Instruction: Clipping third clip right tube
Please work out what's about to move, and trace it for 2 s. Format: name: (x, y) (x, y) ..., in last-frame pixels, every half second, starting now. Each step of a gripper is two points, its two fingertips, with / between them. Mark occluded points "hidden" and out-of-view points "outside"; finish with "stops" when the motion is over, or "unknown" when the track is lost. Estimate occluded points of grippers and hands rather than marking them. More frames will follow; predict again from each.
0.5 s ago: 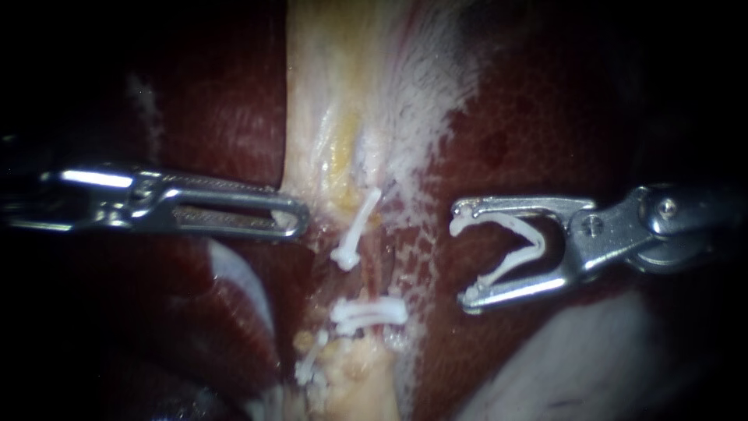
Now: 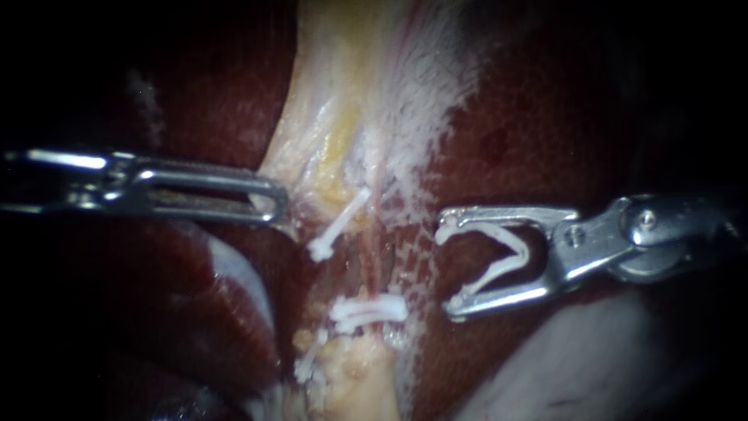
white surgical clip: (486, 257) (426, 276) (374, 287) (360, 291) (357, 293)
gallbladder tissue: (340, 111) (324, 115) (320, 118) stops
left gripper: (288, 203)/(280, 201) (239, 178)/(233, 179) (228, 175)/(220, 177) stops
right gripper: (439, 219)/(448, 313) (383, 242)/(389, 325) (333, 253)/(335, 335) (319, 259)/(321, 339) (316, 281)/(318, 315)

